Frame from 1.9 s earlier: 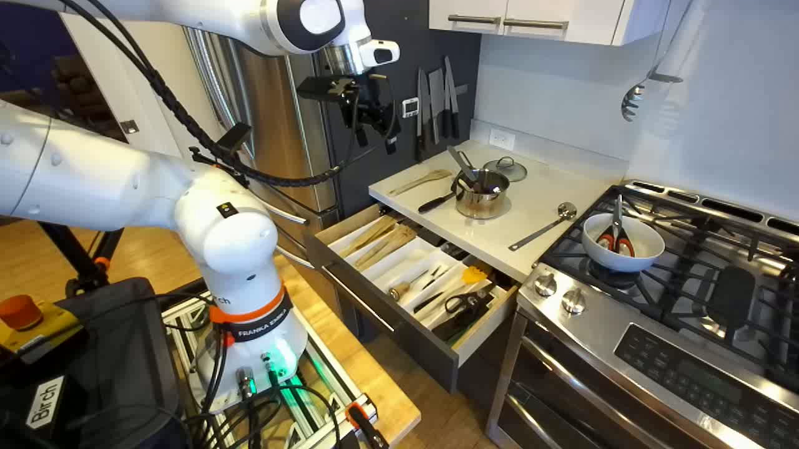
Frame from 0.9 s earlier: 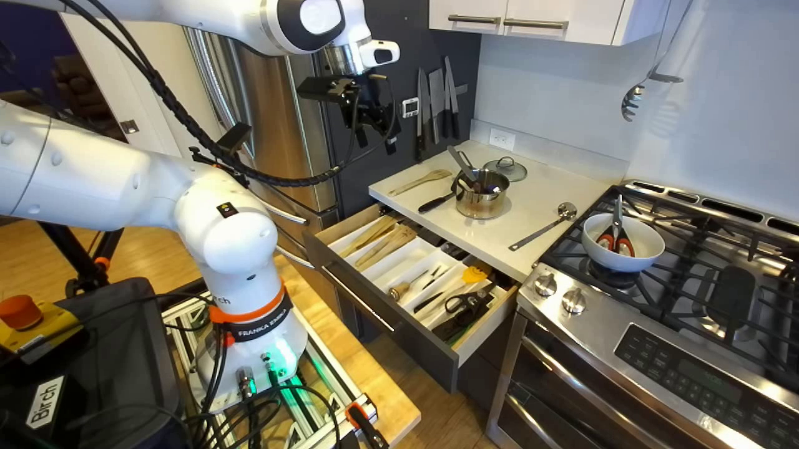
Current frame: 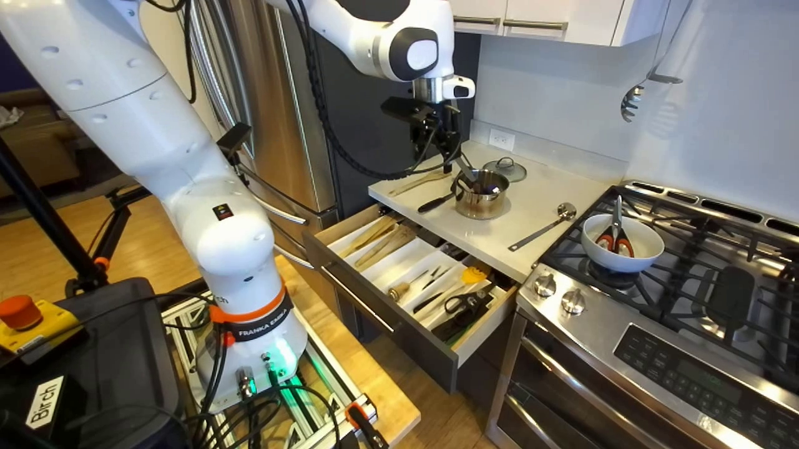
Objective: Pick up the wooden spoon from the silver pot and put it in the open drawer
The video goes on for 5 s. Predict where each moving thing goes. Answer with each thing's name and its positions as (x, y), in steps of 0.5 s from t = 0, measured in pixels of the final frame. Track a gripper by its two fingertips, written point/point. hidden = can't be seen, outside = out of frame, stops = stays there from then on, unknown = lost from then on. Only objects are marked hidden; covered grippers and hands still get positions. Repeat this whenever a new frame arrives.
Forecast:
gray-handled utensil: (467, 172) (467, 172) (467, 172) (467, 172) (467, 172) (467, 172) (467, 172) (467, 172) (468, 173) (472, 173) (485, 173)
gripper: (448, 172)/(424, 162) (447, 171)/(423, 160) (452, 163)/(424, 157) (472, 167)/(444, 166) (471, 163)/(443, 162) (472, 163)/(445, 162) (482, 178)/(457, 177) (478, 185)/(467, 184) (474, 188)/(468, 187) (482, 189)/(463, 187) (473, 198)/(467, 198)

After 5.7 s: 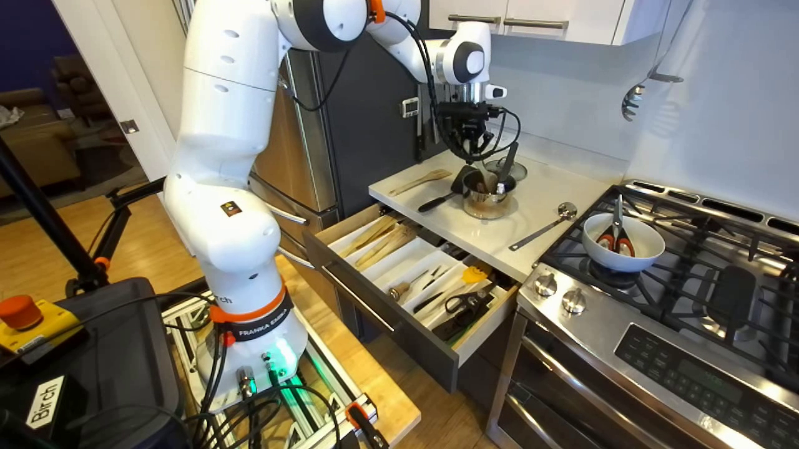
wooden spoon: (477, 171) (454, 140) (432, 125) (417, 131) (410, 136) (401, 144) (361, 177) (357, 179) (355, 180) stops
gripper: (473, 166)/(470, 165) (460, 130)/(457, 130) (440, 119)/(437, 118) (400, 139)/(397, 138) (400, 138)/(397, 136) (394, 145)/(391, 144) (354, 174)/(352, 172) (348, 176)/(345, 175) stops

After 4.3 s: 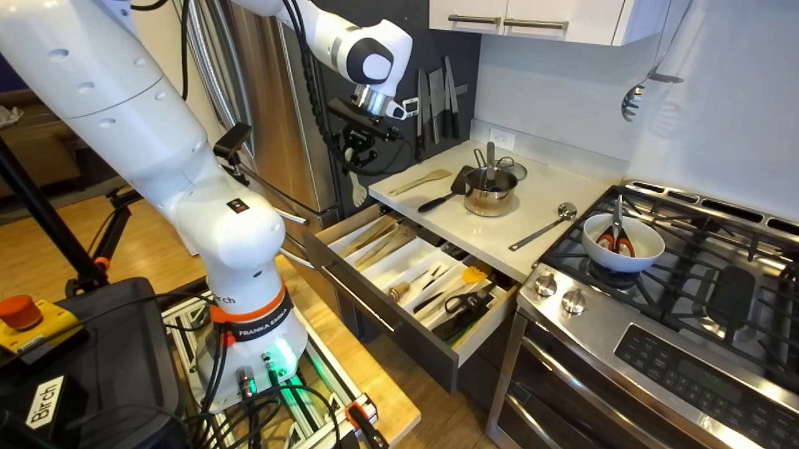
wooden spoon: (355, 180) (355, 180) (349, 189) (348, 195) (355, 204) (364, 220) (379, 220) stops
gripper: (348, 176)/(345, 175) (348, 176)/(345, 175) (343, 185)/(340, 183) (337, 193)/(334, 191) (349, 205)/(346, 204) (353, 218)/(350, 218) (368, 218)/(365, 220) (374, 225)/(372, 227) (364, 212)/(363, 214) (363, 215)/(362, 217) (377, 212)/(376, 215)

